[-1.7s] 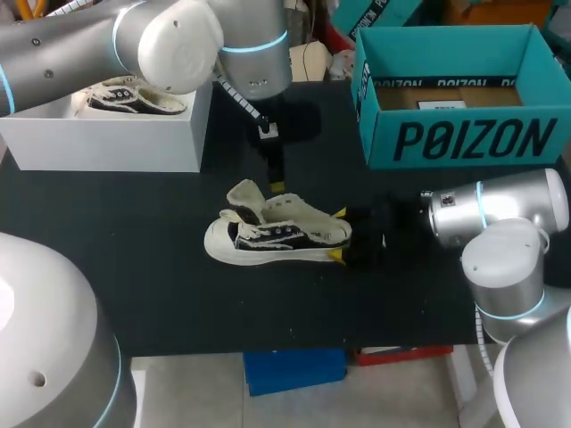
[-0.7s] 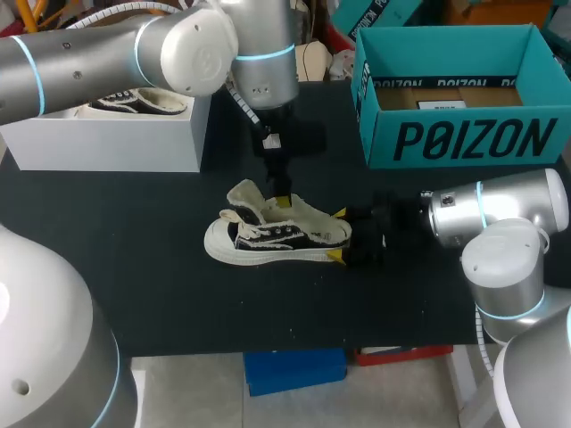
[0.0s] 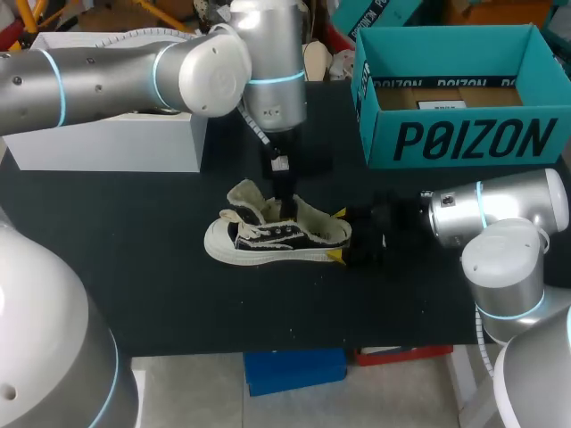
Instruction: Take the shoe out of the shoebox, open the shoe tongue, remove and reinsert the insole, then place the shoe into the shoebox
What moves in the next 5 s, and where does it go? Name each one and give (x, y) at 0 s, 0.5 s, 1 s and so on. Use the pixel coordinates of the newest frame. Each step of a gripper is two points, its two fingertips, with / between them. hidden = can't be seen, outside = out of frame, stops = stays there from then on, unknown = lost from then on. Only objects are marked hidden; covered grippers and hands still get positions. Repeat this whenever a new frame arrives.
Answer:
robot's left gripper: (293, 233)/(293, 233) (295, 248)/(295, 248) (297, 254)/(297, 254) (297, 255)/(297, 255) (296, 247)/(296, 258) (292, 242)/(293, 254) (287, 241)/(288, 256) (285, 230)/(289, 247) (284, 241)/(285, 247) (288, 242)/(288, 243) (288, 233)/(288, 234)

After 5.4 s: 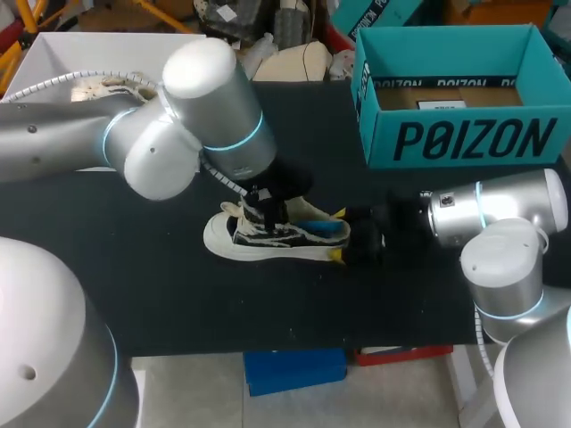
blue and white insole: (282, 232) (284, 232) (286, 233) (287, 233) (289, 232) (300, 218) (324, 183) (331, 160) (333, 141) (337, 123) (344, 109)
robot's left gripper: (288, 225)/(288, 226) (298, 232)/(298, 233) (302, 225)/(302, 243) (315, 226)/(316, 245) (321, 231)/(322, 234) (329, 214)/(329, 217) (350, 158)/(350, 161) (336, 150)/(336, 152) (341, 116)/(341, 117) (341, 68)/(340, 69) (346, 44)/(345, 45)

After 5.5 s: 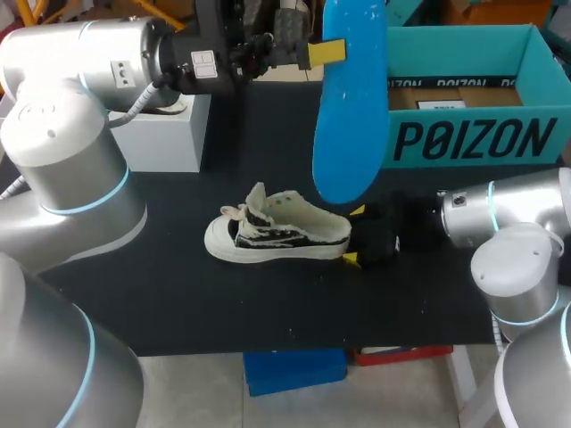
robot's right gripper: (342, 256)/(348, 222) (382, 252)/(389, 216) (384, 246)/(385, 209) (373, 239)/(371, 202) (356, 236)/(352, 200) (336, 237)/(332, 202) (327, 238)/(323, 203) (342, 238)/(336, 203) (350, 239)/(348, 203) (352, 243)/(352, 207) (351, 245)/(353, 210)

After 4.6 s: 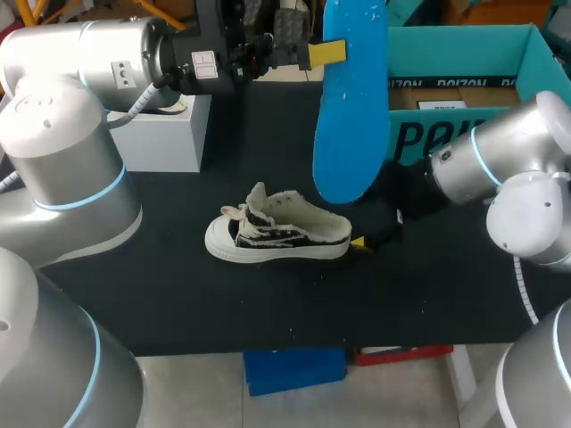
black and white canvas sneaker: (277, 229) (277, 229) (277, 229) (277, 229) (277, 229) (277, 229) (277, 229) (277, 229) (279, 227) (284, 199) (297, 179)
robot's right gripper: (352, 244)/(352, 208) (351, 246)/(353, 210) (350, 249)/(352, 214) (359, 240)/(360, 204) (345, 232)/(342, 195) (322, 223)/(320, 188) (297, 222)/(295, 188) (291, 221)/(290, 200) (290, 210)/(289, 210) (293, 187)/(293, 187) (323, 165)/(324, 164)

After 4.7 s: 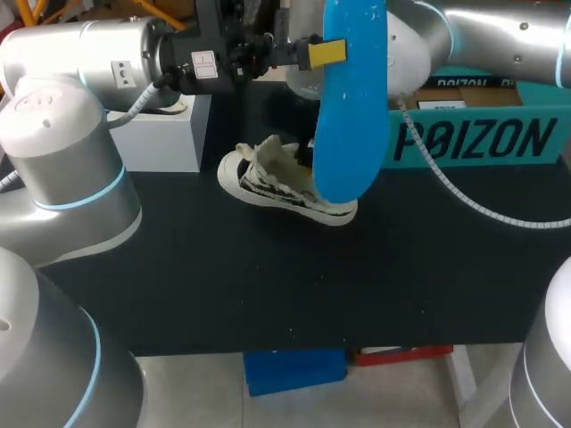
black and white canvas sneaker: (286, 181) (304, 178) (304, 185) (306, 192) (307, 196) (310, 200) stops
robot's right gripper: (306, 171)/(307, 171) (324, 171)/(325, 171) (324, 182)/(325, 182) (324, 191)/(324, 191) (321, 198)/(321, 198) (317, 202)/(328, 203) (294, 165)/(336, 177) (305, 163)/(344, 176) (315, 146)/(345, 169) (326, 131)/(344, 160) (333, 118)/(340, 149)

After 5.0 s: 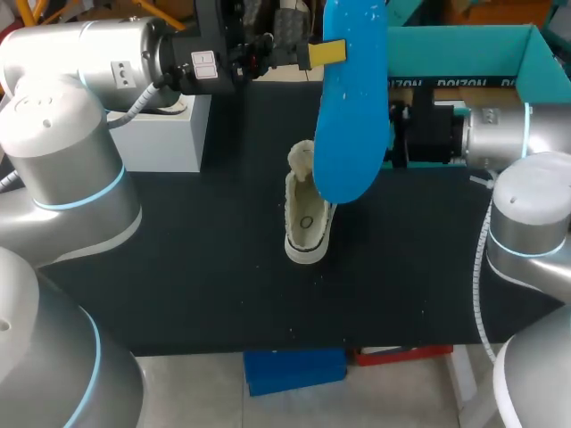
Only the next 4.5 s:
blue and white insole: (352, 95) (352, 95) (360, 111) (357, 140) (353, 148) (337, 182) (328, 188) (318, 201) (307, 204) (301, 205)
robot's left gripper: (345, 47)/(344, 48) (345, 47)/(344, 48) (355, 90)/(354, 93) (351, 119)/(351, 122) (352, 124)/(352, 128) (323, 181)/(323, 185) (322, 185)/(322, 190) (310, 219)/(310, 222) (306, 239)/(305, 241) (305, 243)/(304, 244)

